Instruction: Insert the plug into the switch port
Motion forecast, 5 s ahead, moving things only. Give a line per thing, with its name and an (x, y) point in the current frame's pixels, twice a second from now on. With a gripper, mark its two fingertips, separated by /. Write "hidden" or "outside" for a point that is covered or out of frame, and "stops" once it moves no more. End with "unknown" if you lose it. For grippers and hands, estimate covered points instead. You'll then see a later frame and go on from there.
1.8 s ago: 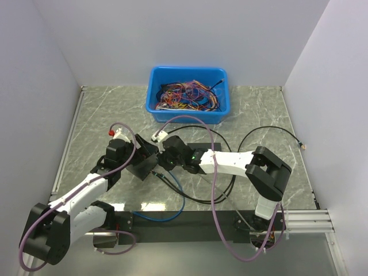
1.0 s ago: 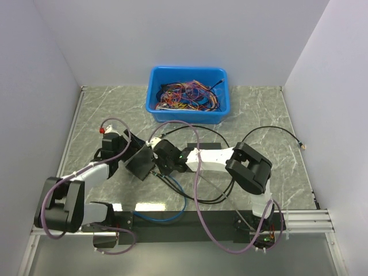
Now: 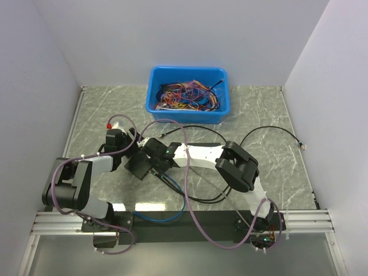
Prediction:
black network switch: (141, 161) (140, 161) (140, 161) (140, 161) (141, 162) (143, 162) (145, 160) (147, 159) (145, 164) (147, 170) (148, 172)
blue ethernet cable: (184, 206) (183, 206) (184, 206) (184, 206) (186, 205) (191, 202) (195, 198) (196, 198) (196, 202) (200, 208) (202, 209)
black ethernet cable: (232, 169) (232, 169) (232, 169) (232, 169) (233, 169) (235, 165) (236, 163) (236, 163) (236, 164) (238, 166) (239, 167)
robot's left gripper: (138, 149)/(149, 142) (139, 148)/(149, 141) (139, 149)/(148, 142) (140, 149)/(148, 142) (139, 150)/(148, 144) (139, 152)/(148, 145) (141, 151)/(151, 145) (143, 150)/(153, 145) (140, 153)/(151, 149) (141, 159)/(154, 155) (141, 159)/(153, 154)
robot's right gripper: (160, 171)/(161, 170) (158, 171)/(159, 170) (158, 169)/(159, 168) (159, 169)/(160, 168) (160, 169)/(160, 167) (161, 166)/(162, 164) (162, 163)/(162, 162) (163, 162)/(163, 161) (160, 167)/(161, 165) (158, 174)/(162, 167) (157, 162)/(163, 156)

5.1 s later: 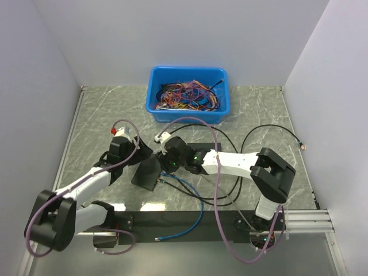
black network switch: (148, 172) (142, 172) (137, 172) stops
blue ethernet cable: (202, 209) (197, 210) (193, 210) (190, 208) stops
grey ethernet cable: (223, 191) (223, 191) (223, 191) (223, 191) (223, 191) (222, 192) (217, 195) (208, 196) (203, 196) (201, 193) (200, 193)
robot's left gripper: (140, 156)/(152, 150) (138, 151)/(149, 145) (134, 150)/(146, 144) (133, 150)/(145, 144) (134, 151)/(145, 145) (134, 151)/(145, 145) (136, 152)/(147, 146) (142, 148)/(151, 146) (145, 146)/(151, 146) (149, 148)/(153, 149) (153, 149)/(154, 150)
robot's right gripper: (162, 167)/(167, 162) (156, 175)/(160, 172) (143, 173)/(147, 171) (150, 169)/(157, 164) (175, 156)/(181, 153) (179, 159)/(183, 158) (178, 159)/(179, 158) (162, 161)/(163, 160) (158, 163)/(158, 163) (157, 159)/(158, 158) (156, 158)/(157, 158)

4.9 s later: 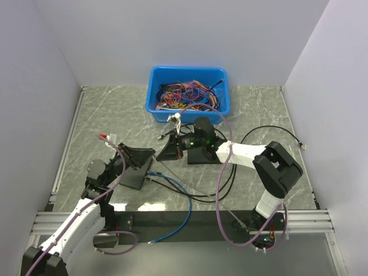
grey ethernet cable: (200, 193) (197, 192) (197, 193) (197, 193) (197, 193) (194, 195) (191, 197) stops
robot's left gripper: (152, 149)/(154, 150) (153, 148)/(153, 148) (150, 147)/(150, 147) (150, 146)/(150, 146) (147, 148)/(153, 144) (146, 145)/(151, 142) (147, 144)/(151, 142) (146, 144)/(151, 143) (148, 145)/(152, 145) stops
robot's right gripper: (157, 158)/(157, 158) (155, 156)/(159, 150) (154, 157)/(161, 149) (154, 155)/(156, 153) (154, 156)/(154, 156) (160, 157)/(160, 157) (154, 158)/(154, 158) (152, 160)/(152, 160) (152, 159)/(152, 159) (152, 156)/(152, 156) (153, 156)/(154, 153)

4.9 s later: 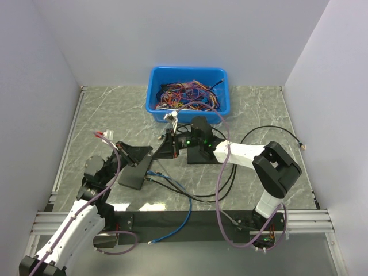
grey ethernet cable: (190, 196) (190, 195) (190, 195) (190, 195) (190, 195) (190, 195) (190, 195) (190, 195) (194, 200) (198, 203) (196, 202)
robot's left gripper: (151, 147)/(151, 147) (149, 144)/(150, 144) (149, 146)/(149, 146) (148, 146)/(149, 145) (148, 145)/(149, 145) (148, 144)/(149, 144) (148, 144)/(149, 144) (149, 145)/(149, 145) (138, 149)/(147, 143) (121, 154)/(131, 144) (126, 154)/(135, 146)
robot's right gripper: (152, 156)/(153, 156) (154, 139)/(158, 136) (151, 152)/(156, 148) (149, 152)/(153, 148) (147, 154)/(150, 151) (146, 156)/(151, 150) (147, 153)/(150, 150) (148, 153)/(150, 151) (157, 158)/(158, 157) (165, 165)/(167, 163) (158, 167)/(160, 165)

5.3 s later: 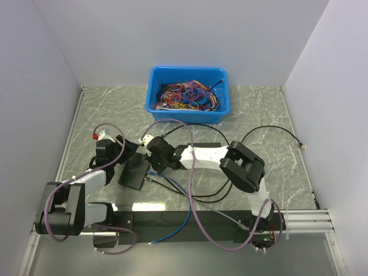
black network switch: (135, 171) (133, 171) (131, 173) (129, 174) (129, 174) (129, 174) (130, 174) (130, 174) (133, 171) (137, 167) (142, 163)
blue ethernet cable: (190, 207) (188, 210) (186, 213) (184, 215) (184, 215) (184, 215) (184, 215) (184, 215) (186, 213) (191, 206) (194, 203)
grey ethernet cable: (194, 201) (192, 201) (190, 203) (189, 204) (189, 204) (190, 203) (190, 203) (190, 203) (191, 201) (192, 194) (195, 190)
black ethernet cable: (233, 166) (232, 167) (230, 170) (229, 171) (229, 171) (229, 171) (229, 171) (229, 171) (229, 171) (232, 167) (233, 164)
robot's left gripper: (129, 152)/(137, 145) (131, 151)/(138, 145) (132, 151)/(139, 144) (132, 151)/(139, 145) (132, 151)/(139, 145) (132, 151)/(139, 145) (133, 150)/(139, 145) (134, 150)/(137, 147) (136, 149)/(137, 147) (136, 148)/(138, 146) (141, 144)/(141, 144)
robot's right gripper: (154, 168)/(155, 167) (153, 169)/(155, 167) (152, 171)/(153, 170) (152, 174)/(153, 172) (152, 172)/(153, 171) (151, 173)/(152, 172) (151, 173)/(152, 171) (152, 172)/(153, 170) (153, 170)/(154, 169) (158, 161)/(159, 159) (160, 159)/(161, 158)

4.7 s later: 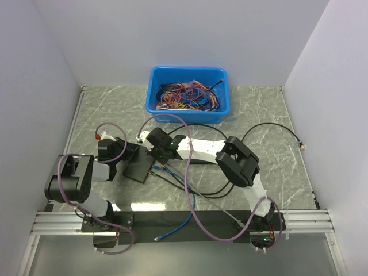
black network switch: (140, 164) (143, 162) (141, 160) (139, 160) (139, 160) (140, 159) stops
blue ethernet cable: (194, 202) (193, 203) (191, 200) (190, 199) (190, 199) (190, 199) (190, 199) (190, 199) (190, 199) (190, 199) (186, 200)
grey ethernet cable: (194, 190) (196, 190) (200, 187) stops
robot's left gripper: (137, 147)/(138, 145) (146, 142)/(146, 142) (156, 145)/(156, 145) (149, 145)/(156, 138) (133, 147)/(142, 138) (131, 167)/(141, 157) (131, 171)/(140, 160) (133, 173)/(141, 161) (127, 188)/(137, 174) (125, 176)/(133, 162) (120, 164)/(127, 152)
robot's right gripper: (159, 160)/(160, 158) (162, 160)/(163, 159) (157, 155)/(158, 154) (156, 151)/(163, 144) (156, 147)/(164, 141) (149, 147)/(156, 143) (146, 149)/(153, 145) (146, 146)/(152, 142) (146, 146)/(153, 142) (147, 146)/(148, 145) (148, 145)/(149, 145)

